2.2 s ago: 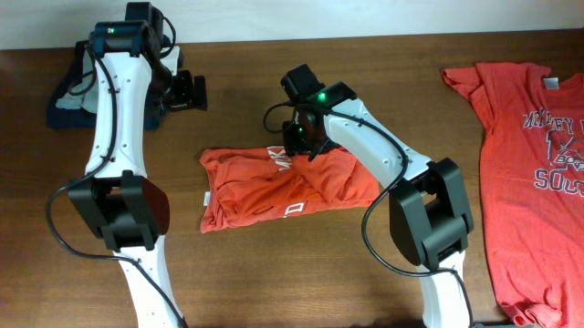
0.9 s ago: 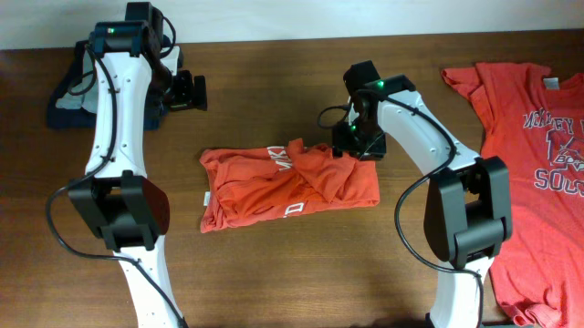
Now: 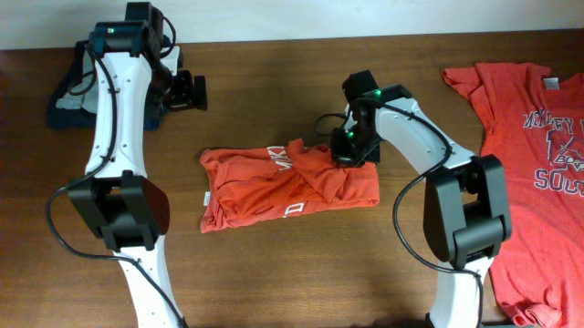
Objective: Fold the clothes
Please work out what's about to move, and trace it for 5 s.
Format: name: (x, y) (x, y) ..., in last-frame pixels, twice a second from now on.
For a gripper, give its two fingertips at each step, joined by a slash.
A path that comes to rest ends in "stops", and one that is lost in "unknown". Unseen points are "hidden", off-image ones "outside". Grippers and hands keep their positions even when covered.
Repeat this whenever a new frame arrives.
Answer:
robot's right gripper: (337, 165)/(339, 165) (305, 184)/(305, 184) (268, 193)/(292, 187) (301, 157)/(304, 156) (289, 178)/(291, 177) (284, 166)/(287, 165) (294, 144)/(297, 144) (277, 163)/(281, 162) (296, 149)/(301, 148) (271, 185)/(277, 183) (338, 142)/(348, 141)

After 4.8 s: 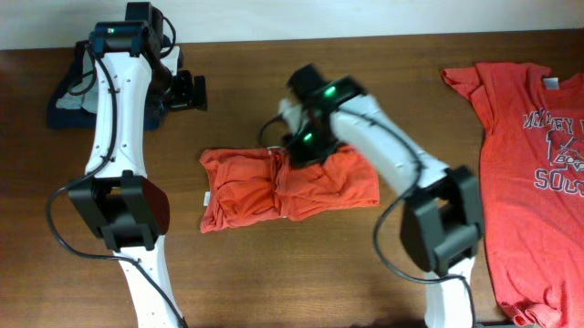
orange-red soccer T-shirt with white lettering: (287, 185) (287, 185) (287, 185) (286, 184) (332, 176) (376, 166) (392, 156) (368, 166) (356, 171) stops
robot's right gripper: (290, 168)/(296, 166) (372, 139)/(387, 140) (361, 175)/(378, 178) (362, 175)/(363, 175) (403, 169)/(403, 169) (456, 147)/(457, 147) (435, 121)/(435, 121) (370, 140)/(371, 140) (333, 169)/(334, 168) (309, 187)/(331, 176) (296, 149)/(331, 132)

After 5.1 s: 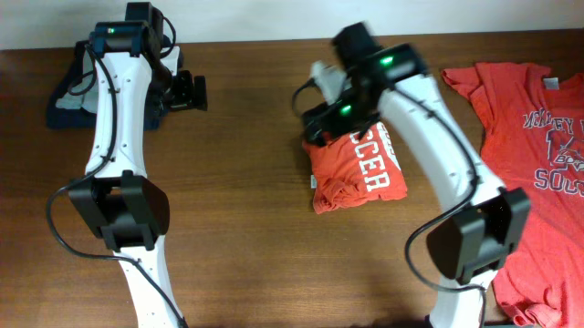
robot's left gripper: (162, 116)/(205, 108) (162, 95)/(204, 88) (245, 94)/(245, 94) (327, 137)/(327, 137) (340, 150)/(340, 150) (328, 147)/(328, 147) (325, 141)/(325, 141) (337, 163)/(337, 163) (334, 184)/(334, 184) (340, 156)/(340, 156) (376, 156)/(376, 156)
robot's right gripper: (311, 137)/(347, 123) (407, 109)/(447, 112) (437, 107)/(478, 116) stops

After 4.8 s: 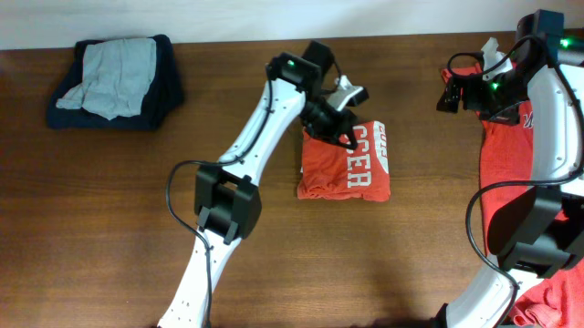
robot's left gripper: (358, 146)/(358, 146) (395, 176)/(395, 176) (385, 194)/(385, 194) (388, 140)/(388, 140) (379, 145)/(379, 145) (379, 126)/(380, 127) (358, 151)/(358, 151) (344, 149)/(344, 149) (328, 179)/(328, 179) (321, 172)/(321, 172) (309, 179)/(309, 179)

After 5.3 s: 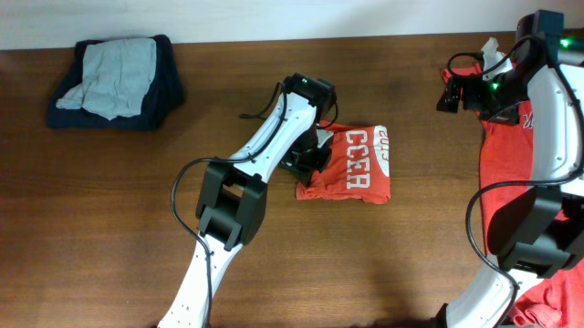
robot's left gripper: (308, 184)/(308, 184) (315, 163)/(315, 163) (316, 185)/(316, 185) (316, 181)/(316, 181) (328, 126)/(328, 126) (313, 129)/(313, 129) (299, 106)/(334, 116) (299, 145)/(336, 155) (301, 149)/(337, 160) (316, 156)/(326, 159) (319, 157)/(325, 159)

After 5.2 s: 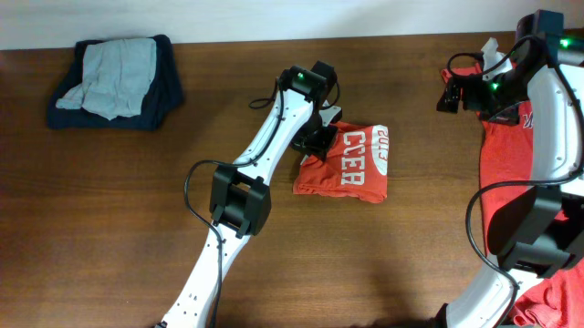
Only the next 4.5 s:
orange-red soccer T-shirt with white lettering: (342, 161) (339, 154) (332, 142) (328, 139) (326, 142) (321, 141) (293, 121) (230, 75) (168, 29) (115, 25)
robot's left gripper: (319, 157)/(325, 159) (319, 152)/(324, 154) (307, 126)/(313, 129) (297, 129)/(318, 136) (280, 147)/(318, 154) (305, 160)/(307, 160) (280, 121)/(284, 122) (243, 91)/(248, 91) (146, 20)/(152, 19) (82, 13)/(87, 9)

